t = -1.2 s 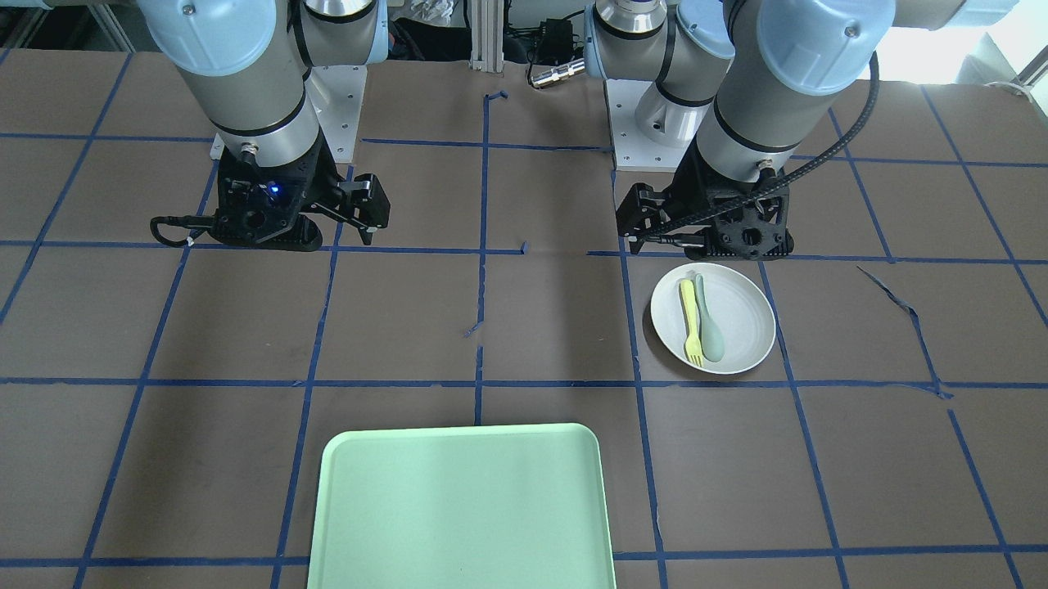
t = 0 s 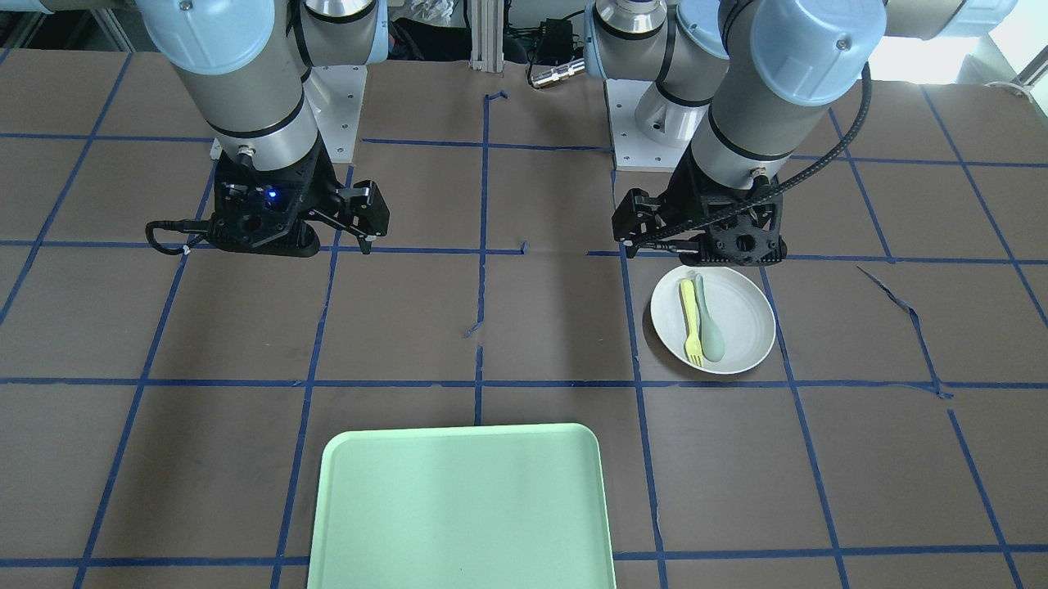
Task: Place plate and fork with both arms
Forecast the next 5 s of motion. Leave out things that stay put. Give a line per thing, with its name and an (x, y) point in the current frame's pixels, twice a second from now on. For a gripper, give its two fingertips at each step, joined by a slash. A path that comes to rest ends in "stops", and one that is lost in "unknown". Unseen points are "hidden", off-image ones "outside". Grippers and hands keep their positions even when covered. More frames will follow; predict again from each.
robot's left gripper: (703, 252)/(631, 253) (703, 253)/(631, 254) (701, 255)/(630, 256) (703, 254)/(631, 256) (704, 253)/(632, 255) (703, 252)/(631, 254) (705, 252)/(633, 254) (749, 269)/(682, 277) (804, 297)/(747, 303) (809, 312)/(761, 308) (783, 313)/(748, 307)

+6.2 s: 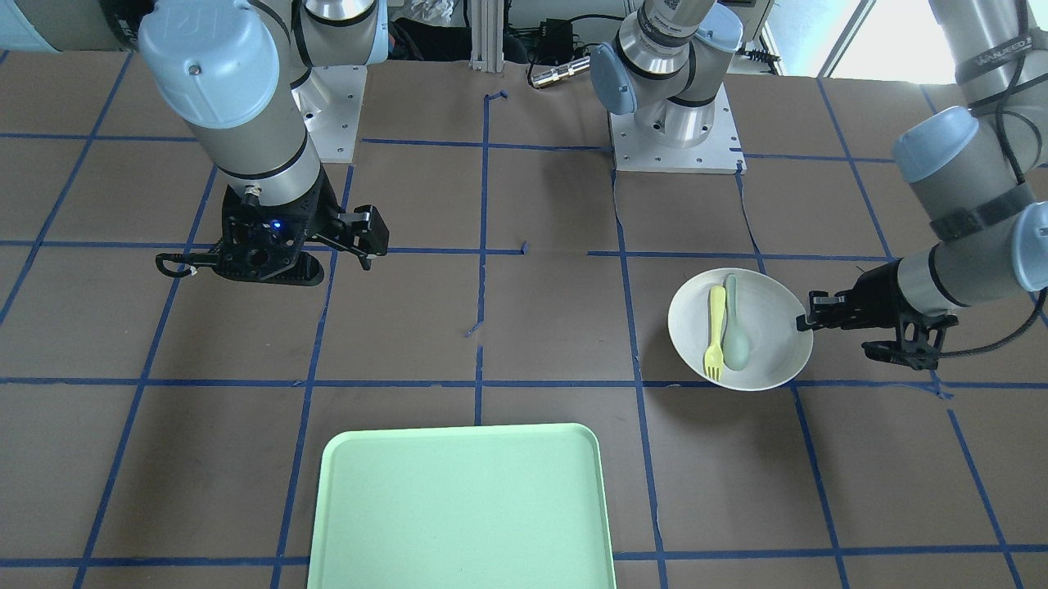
white round plate: (740, 329) (672, 392) (548, 475) (481, 517) (466, 519) (452, 522) stops
yellow plastic fork: (716, 332) (647, 398) (526, 484) (460, 527) (446, 531) (432, 535) stops
pale green spoon: (735, 326) (668, 386) (549, 470) (485, 513) (471, 516) (459, 520) stops
robot's left gripper: (798, 325)/(796, 324) (731, 371)/(728, 371) (611, 460)/(608, 460) (540, 508)/(537, 509) (527, 504)/(524, 505) (530, 503)/(515, 506) (589, 473)/(528, 484) (691, 374)/(620, 380) (730, 328)/(659, 336) (731, 323)/(661, 331) (727, 319)/(658, 327)
robot's right gripper: (362, 263)/(287, 259) (360, 263)/(284, 259) (350, 264)/(273, 258) (348, 265)/(271, 259) (347, 265)/(271, 259) (342, 269)/(264, 264) (327, 332)/(247, 327) (367, 427)/(285, 428) (416, 487)/(371, 490) (434, 510)/(402, 513) (439, 515)/(410, 518)

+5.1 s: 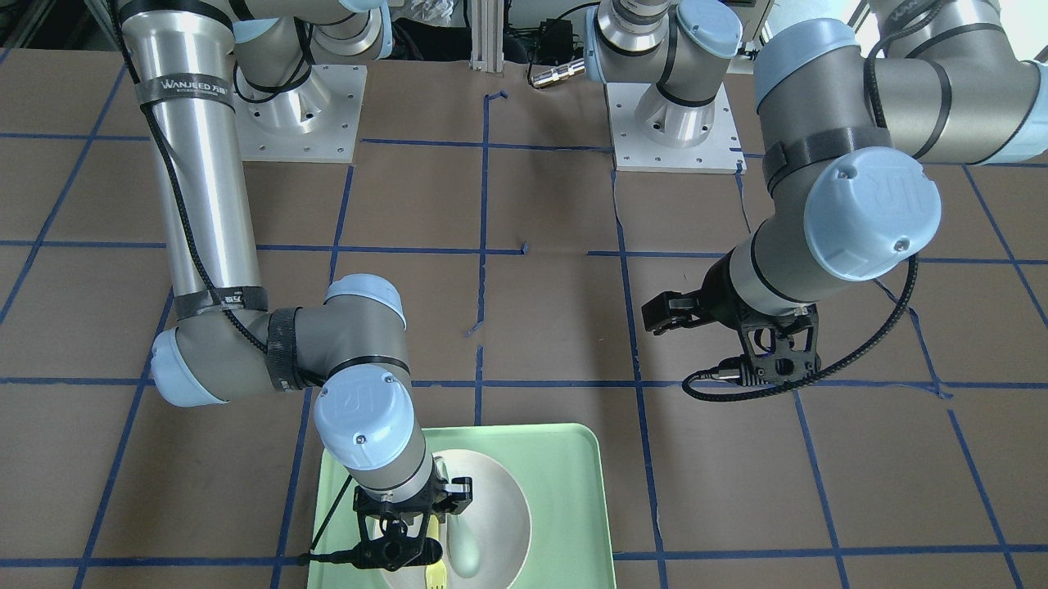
yellow plastic fork: (432, 535) (432, 536) (420, 539) (388, 540) (360, 541) stops
robot's left gripper: (727, 319)/(658, 327) (726, 319)/(657, 327) (723, 319)/(655, 328) (724, 323)/(656, 331) (725, 324)/(657, 332) (724, 324)/(656, 332) (727, 322)/(658, 331) (730, 302)/(658, 310) (711, 295)/(639, 302) (715, 302)/(642, 308) (715, 254)/(642, 260)
robot's right gripper: (441, 515)/(412, 518) (443, 515)/(416, 517) (437, 516)/(421, 517) (425, 517)/(407, 517) (368, 525)/(350, 527) (365, 513)/(338, 517) (369, 493)/(298, 500) (335, 360)/(253, 365) (336, 264)/(253, 266) (360, 249)/(279, 251) (364, 271)/(284, 273)

